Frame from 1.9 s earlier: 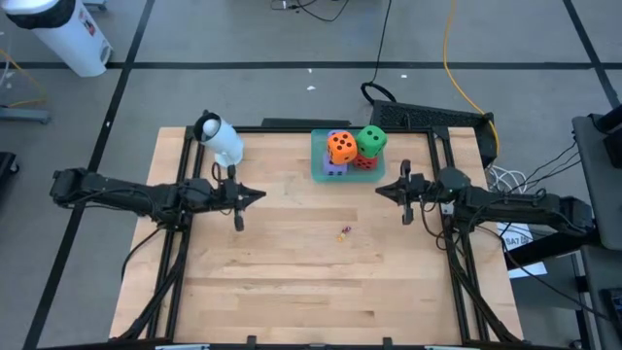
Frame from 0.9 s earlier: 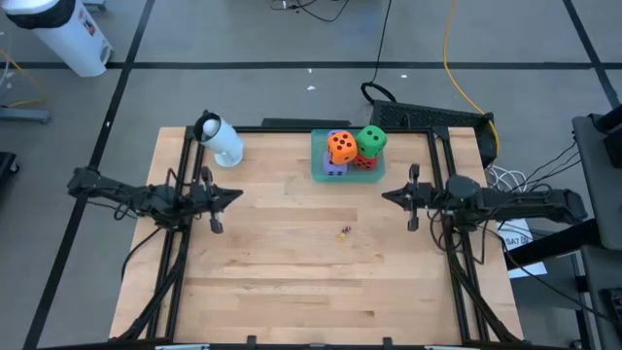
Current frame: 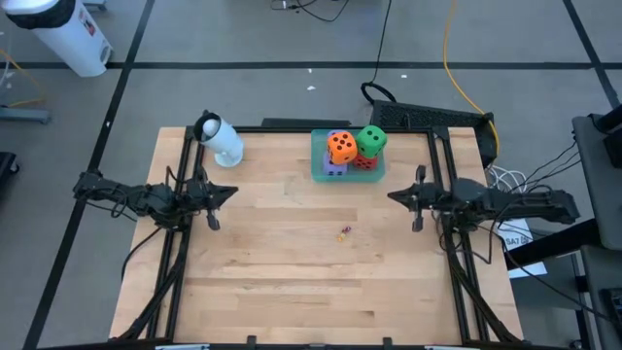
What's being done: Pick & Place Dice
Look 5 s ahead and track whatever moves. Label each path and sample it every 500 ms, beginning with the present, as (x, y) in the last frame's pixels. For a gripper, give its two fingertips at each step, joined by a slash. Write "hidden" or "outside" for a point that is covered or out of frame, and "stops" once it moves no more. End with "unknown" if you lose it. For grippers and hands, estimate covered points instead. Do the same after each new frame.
robot's right gripper: (389, 195)/(389, 195) (367, 219)/(367, 219) (353, 234)/(350, 223) (353, 238)/(349, 222) (349, 235)/(346, 221) (348, 232)/(345, 220) (346, 233)/(344, 224) (346, 230)/(345, 226) (346, 228)/(346, 225) (348, 201)/(349, 198) (360, 168)/(362, 166)

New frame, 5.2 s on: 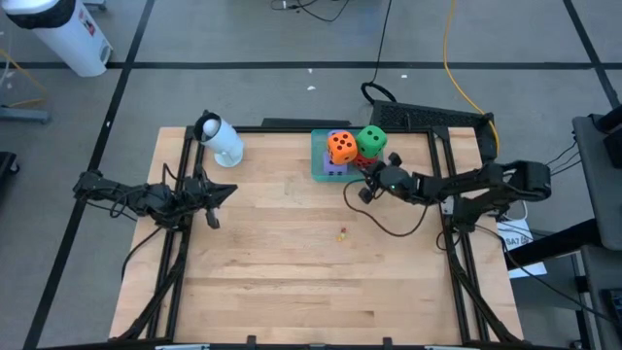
robot's right gripper: (360, 170)/(362, 168) (361, 170)/(363, 167) (360, 171)/(362, 169) (358, 172)/(362, 168) (351, 178)/(354, 172) (358, 196)/(358, 195) (376, 193)/(376, 193) (377, 205)/(377, 205) (359, 228)/(359, 228) (345, 240)/(345, 240) (337, 232)/(337, 232)

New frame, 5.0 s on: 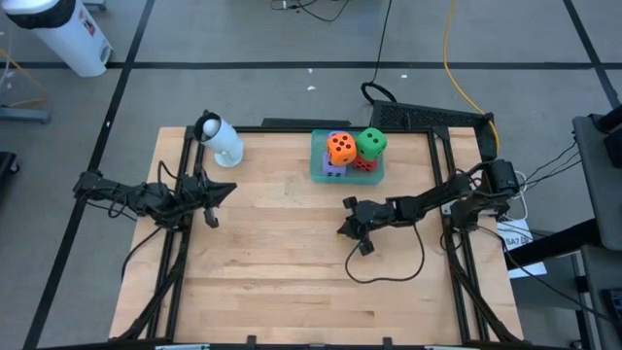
small red die: hidden hidden hidden hidden hidden hidden hidden hidden (367, 199) (380, 188) (386, 186)
robot's right gripper: (337, 232)/(337, 232) (343, 232)/(343, 232) (360, 202)/(361, 201) (362, 212)/(367, 199) (368, 218)/(372, 204) (369, 223)/(370, 210) (369, 215)/(370, 209) (365, 211)/(365, 209) (365, 195)/(365, 193) (381, 190)/(381, 187) (387, 187)/(387, 184)

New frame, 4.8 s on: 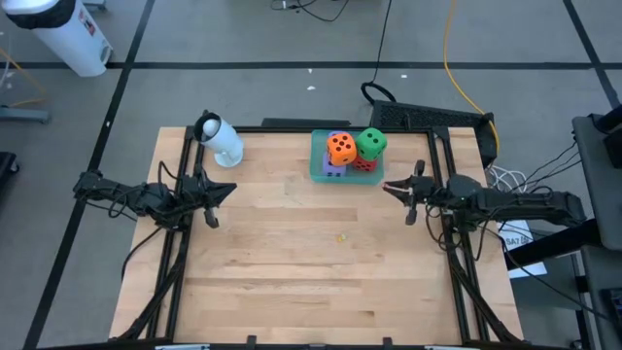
small red die: (385, 186) (387, 186) (378, 184) (365, 179) (354, 175) hidden hidden hidden hidden hidden hidden
robot's right gripper: (384, 187)/(385, 184) (388, 188)/(389, 185) (380, 186)/(381, 184) (365, 179)/(367, 176) (354, 176)/(355, 174) (355, 171)/(356, 169) (355, 173)/(356, 170) (355, 165)/(357, 163) (351, 169)/(352, 167) (351, 172)/(352, 170) (349, 174)/(352, 170)

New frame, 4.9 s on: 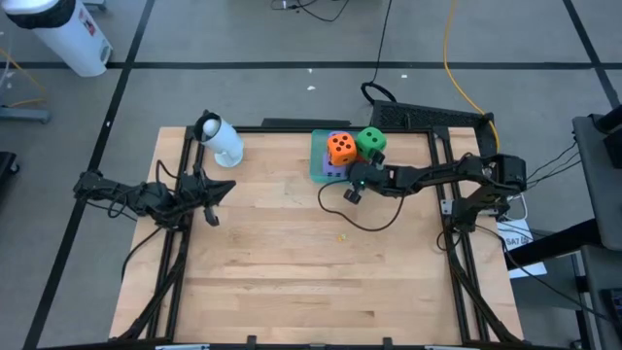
robot's right gripper: (350, 173)/(351, 170) (348, 176)/(353, 168) (349, 185)/(352, 178) (376, 196)/(376, 195) (380, 195)/(380, 195) (380, 191)/(380, 191) (386, 191)/(386, 191) (387, 202)/(387, 202) (385, 200)/(385, 200) (380, 197)/(380, 197) (360, 226)/(360, 226)

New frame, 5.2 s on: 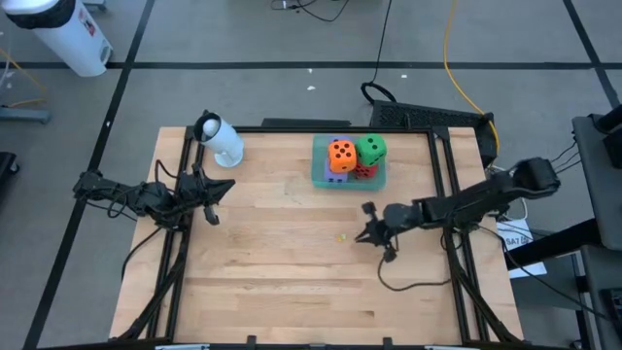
small green die: (343, 236) (343, 236) (343, 236) (343, 236) (343, 236) (343, 235) (347, 229) (354, 220) (361, 212) (375, 206) (390, 203)
robot's right gripper: (356, 240)/(355, 239) (344, 241)/(341, 231) (344, 240)/(342, 229) (341, 241)/(339, 231) (341, 238)/(340, 230) (342, 237)/(341, 232) (340, 234)/(340, 231) (339, 234)/(339, 231) (347, 214)/(347, 211) (377, 204)/(377, 201) (387, 205)/(387, 202)

